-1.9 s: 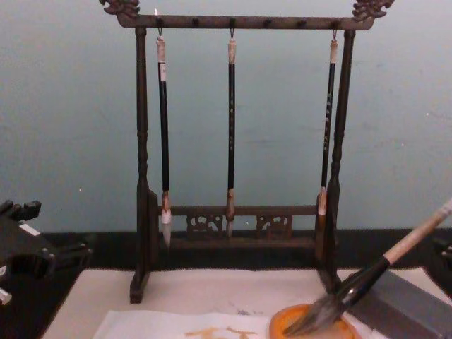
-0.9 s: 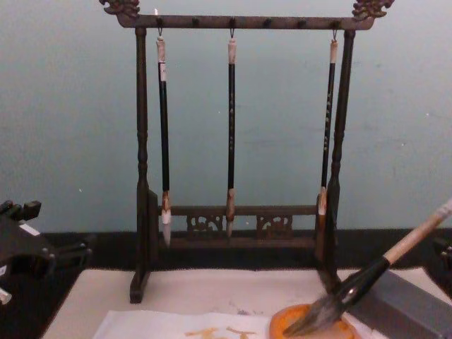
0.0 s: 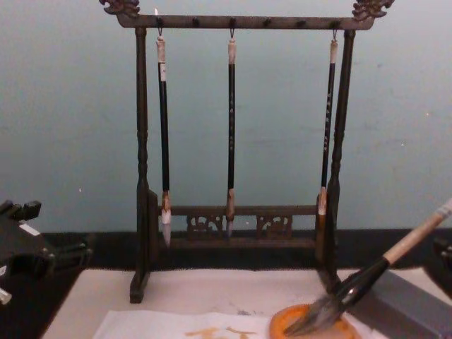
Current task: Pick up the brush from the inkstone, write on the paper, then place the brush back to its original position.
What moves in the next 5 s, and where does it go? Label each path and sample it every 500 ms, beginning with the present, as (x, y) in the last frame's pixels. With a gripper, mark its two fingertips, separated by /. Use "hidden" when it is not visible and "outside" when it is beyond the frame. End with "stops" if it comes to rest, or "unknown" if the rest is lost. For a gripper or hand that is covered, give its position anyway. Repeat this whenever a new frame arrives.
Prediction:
right gripper: (437, 249)/(444, 244) (437, 249)/(444, 244) outside outside (410, 224)/(442, 247) (400, 221)/(432, 245) (386, 216)/(419, 243) (379, 215)/(413, 242) (379, 216)/(412, 243) (385, 221)/(409, 240) (392, 227)/(406, 235)

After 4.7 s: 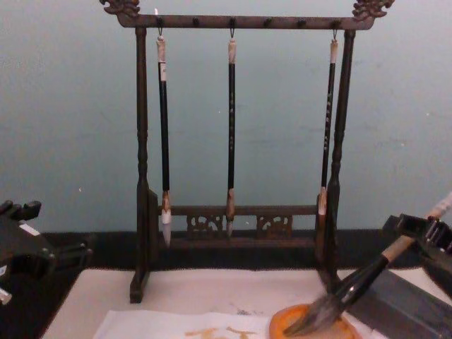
large calligraphy brush with wooden handle: (373, 268) (374, 264) (374, 262) (373, 246) (371, 219) (380, 205) (402, 219) (412, 244) (408, 254) (405, 263) (408, 268)
right gripper: (388, 225)/(406, 237) (395, 228)/(405, 233) (394, 225)/(404, 230) (390, 208)/(400, 212) (384, 177)/(395, 180) (386, 161)/(399, 163) (407, 172)/(421, 172) (413, 198)/(428, 197) (409, 208)/(424, 207) (404, 219)/(421, 217) (407, 225)/(424, 222)

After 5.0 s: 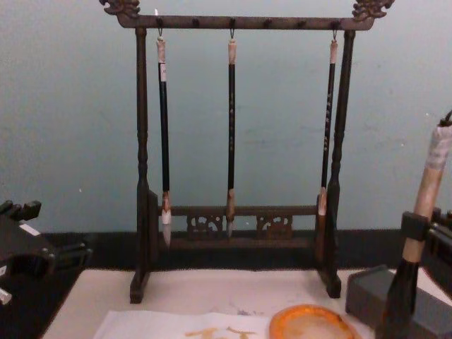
large calligraphy brush with wooden handle: (408, 268) (424, 271) (439, 273) (446, 264) (439, 231) (422, 191) (402, 189) (389, 211) (384, 223) (378, 232) (377, 241)
right gripper: (407, 225)/(424, 222) (422, 228)/(438, 226) (437, 230)/(451, 228) (445, 221)/(451, 220) (443, 187)/(451, 188) (432, 146)/(446, 150) (417, 147)/(430, 152) (407, 173)/(418, 178) (403, 188)/(414, 194) (397, 198)/(408, 205) (395, 207)/(407, 214)

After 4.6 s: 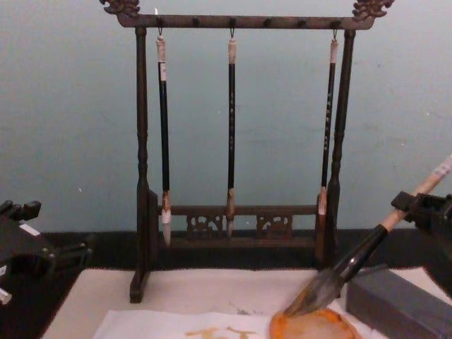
large calligraphy brush with wooden handle: (377, 234) (377, 243) (377, 251) (377, 254) (377, 256) (377, 259) (378, 263) stops
right gripper: (395, 201)/(407, 207) (395, 209)/(407, 215) (395, 217)/(407, 223) (395, 220)/(407, 225) (393, 218)/(410, 230) (390, 212)/(416, 238) (386, 206)/(421, 245) (391, 208)/(425, 247) outside outside (411, 228)/(417, 224)

